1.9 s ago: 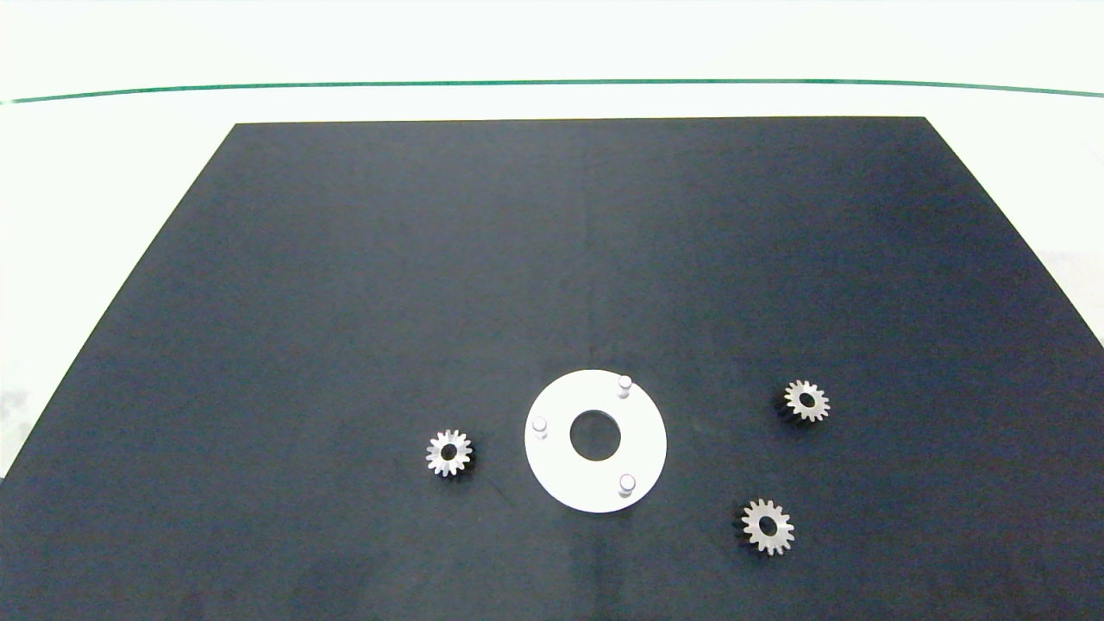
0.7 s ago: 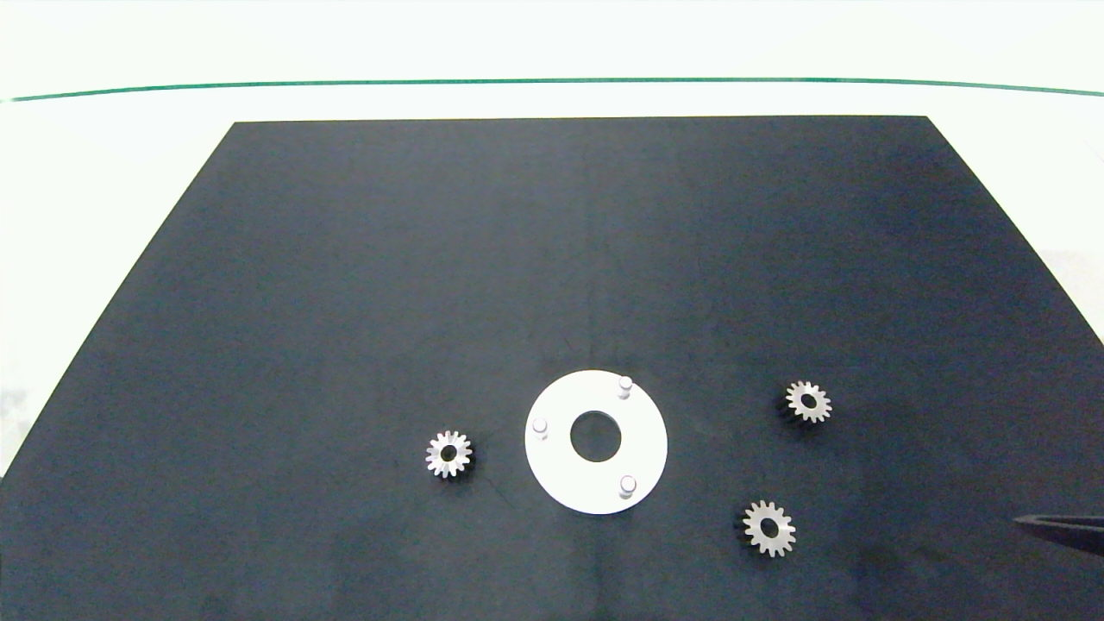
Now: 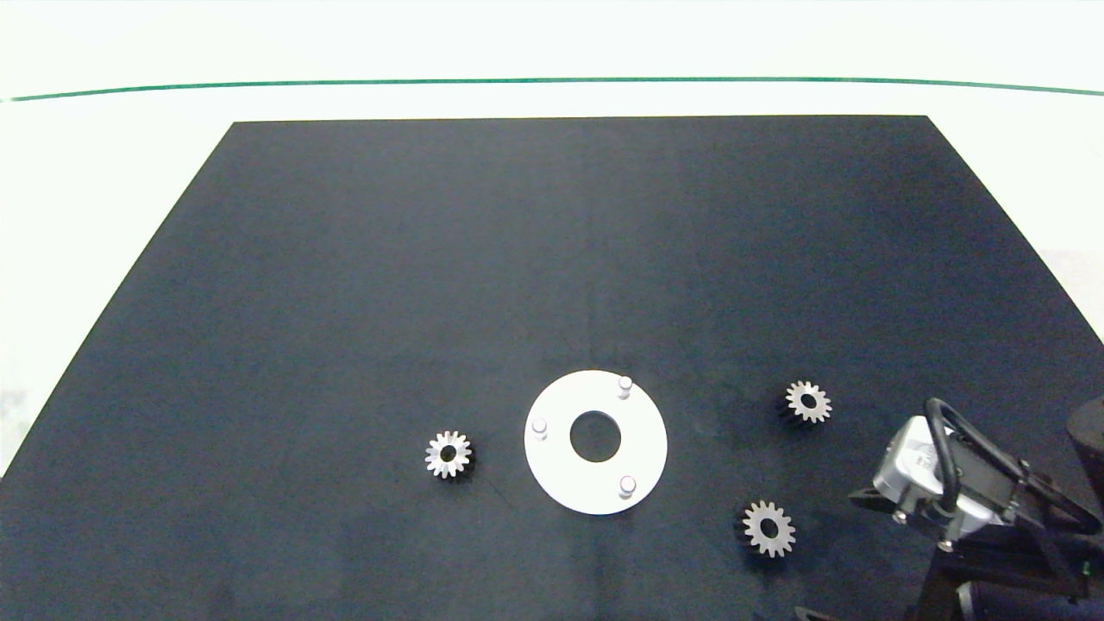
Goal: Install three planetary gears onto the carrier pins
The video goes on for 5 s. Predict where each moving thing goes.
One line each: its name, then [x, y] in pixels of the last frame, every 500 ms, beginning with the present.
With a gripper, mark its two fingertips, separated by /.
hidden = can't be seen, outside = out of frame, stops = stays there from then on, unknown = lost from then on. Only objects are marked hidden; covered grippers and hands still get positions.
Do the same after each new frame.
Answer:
small metal gear: [766, 526] [766, 526] [766, 526] [766, 526] [765, 527] [764, 529] [763, 531] [766, 518] [760, 489] [702, 479] [664, 480]
robot's right gripper: [806, 604]/[859, 495] [758, 574]/[814, 481] [744, 563]/[790, 489] [745, 559]/[783, 499] [740, 547]/[769, 503] [744, 541]/[765, 510] [749, 533]/[761, 516] [754, 524]/[760, 514] [755, 488]/[763, 477] [693, 476]/[700, 465] [632, 476]/[639, 465]

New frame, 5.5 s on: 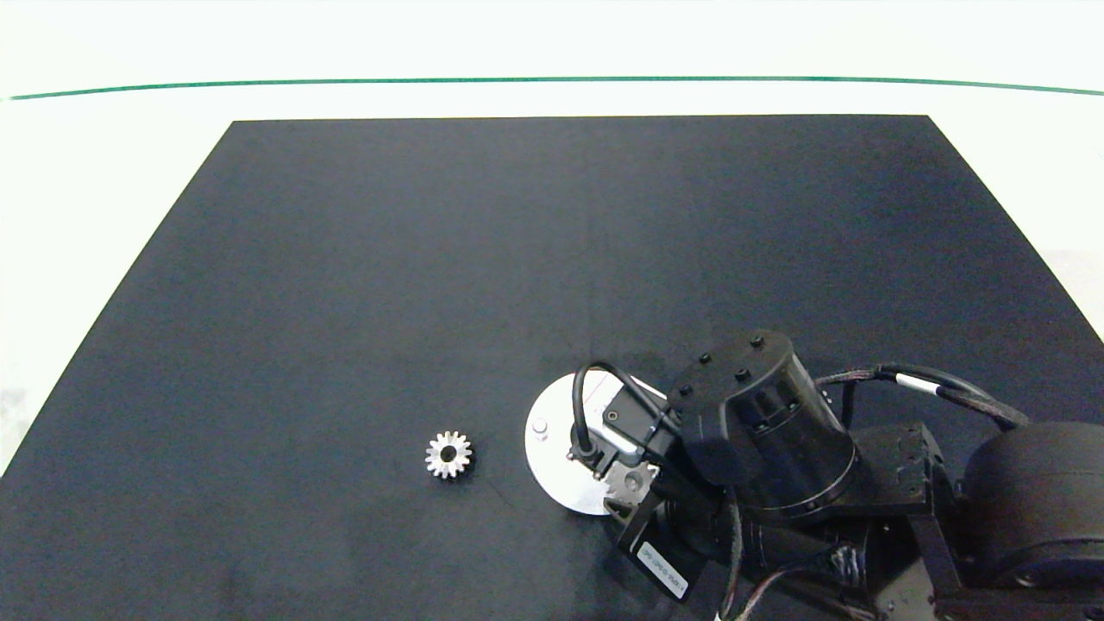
robot's right gripper: [623, 480]/[630, 469] [588, 524]/[652, 430] [591, 513]/[657, 422] [805, 413]/[896, 346] [896, 448]/[989, 402] [813, 437]/[890, 391] [771, 421]/[838, 381] [767, 411]/[821, 379] [772, 408]/[815, 382] [777, 405]/[809, 386] [782, 403]/[804, 390]

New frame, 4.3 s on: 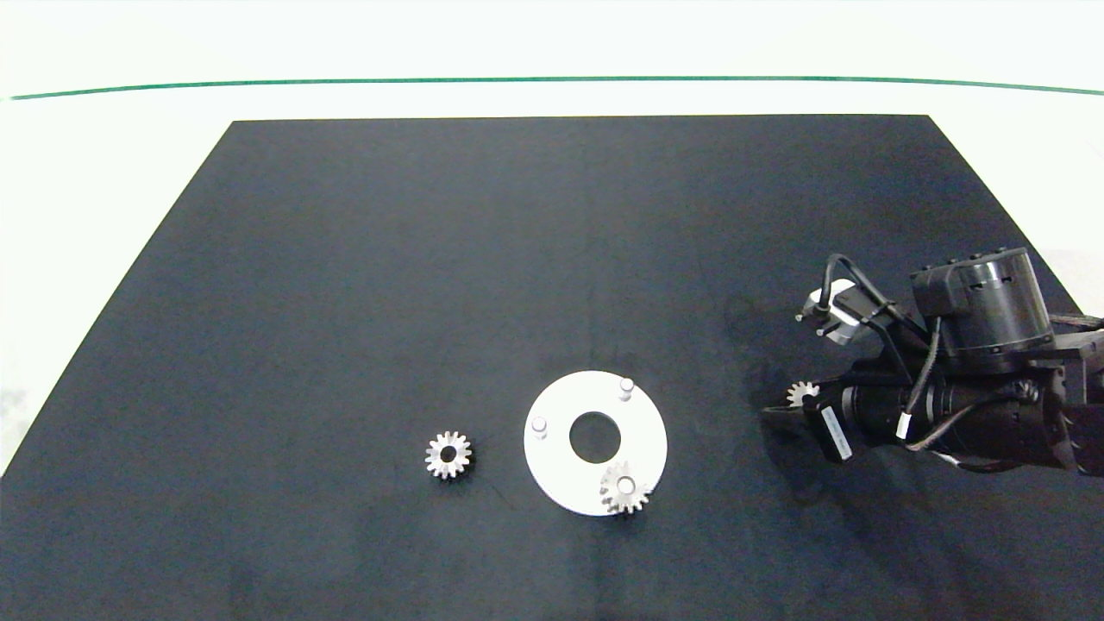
small metal gear: [802, 402] [800, 398] [797, 395] [791, 388] [716, 357] [636, 376] [628, 379] stops
robot's left gripper: outside outside outside outside outside outside outside outside outside outside [100, 505]/[212, 602]
robot's right gripper: [775, 406]/[812, 384] [780, 404]/[807, 389] [785, 401]/[801, 392] [779, 386]/[793, 377] [691, 356]/[706, 344] [617, 378]/[630, 365] [616, 376]/[629, 363] [587, 405]/[655, 343] [589, 401]/[659, 342] [777, 339]/[884, 271] outside

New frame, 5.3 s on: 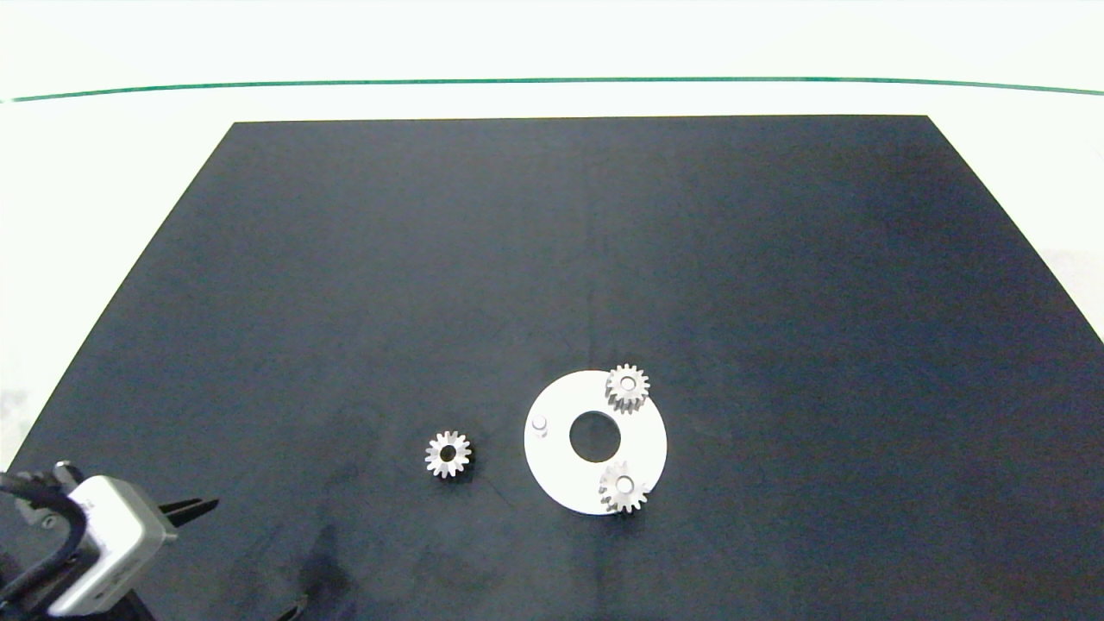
robot's left gripper: [221, 513]/[305, 614] [313, 476]/[389, 569] [372, 447]/[444, 535] [402, 435]/[471, 517] [423, 428]/[485, 500] [431, 436]/[482, 495] [439, 444]/[478, 490] [448, 441]/[478, 475] [452, 450]/[471, 472] [454, 458]/[464, 470] [464, 455]/[471, 464]

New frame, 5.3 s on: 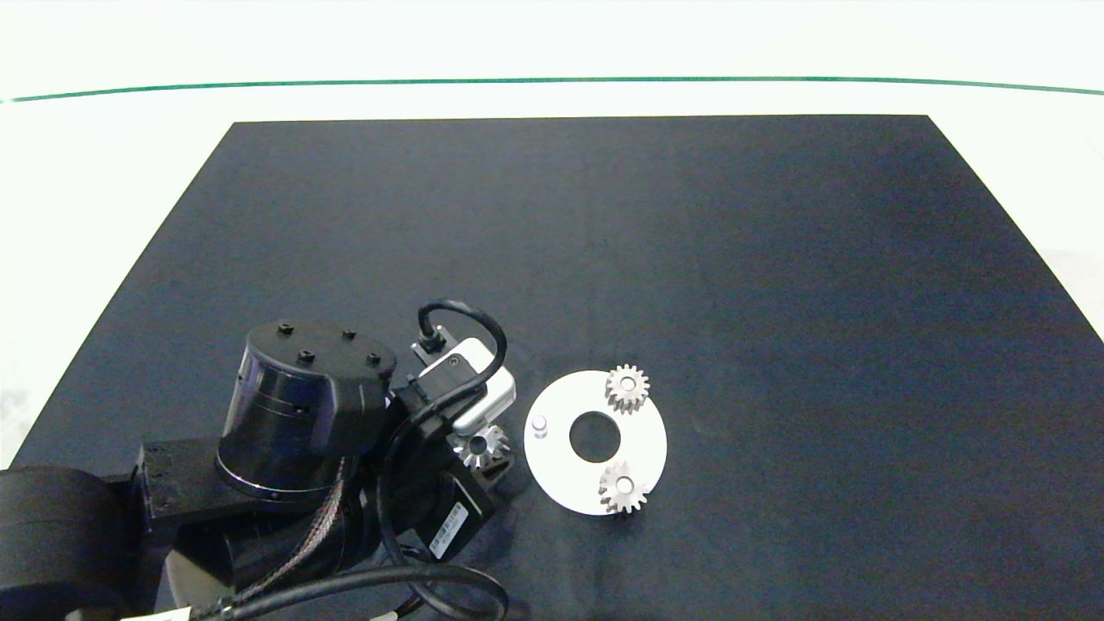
small metal gear: [480, 445] [518, 430] [531, 433] [540, 426] [547, 424] [546, 420] [546, 417] [544, 414] stops
robot's left gripper: [484, 444]/[492, 454] [521, 421]/[529, 432] [535, 427]/[542, 437] [546, 422]/[554, 432] [552, 422]/[559, 431] [558, 413]/[565, 423] [554, 411]/[561, 420] [551, 410]/[559, 419] [547, 416]/[555, 426] [541, 413]/[549, 423] [516, 376]/[582, 458]

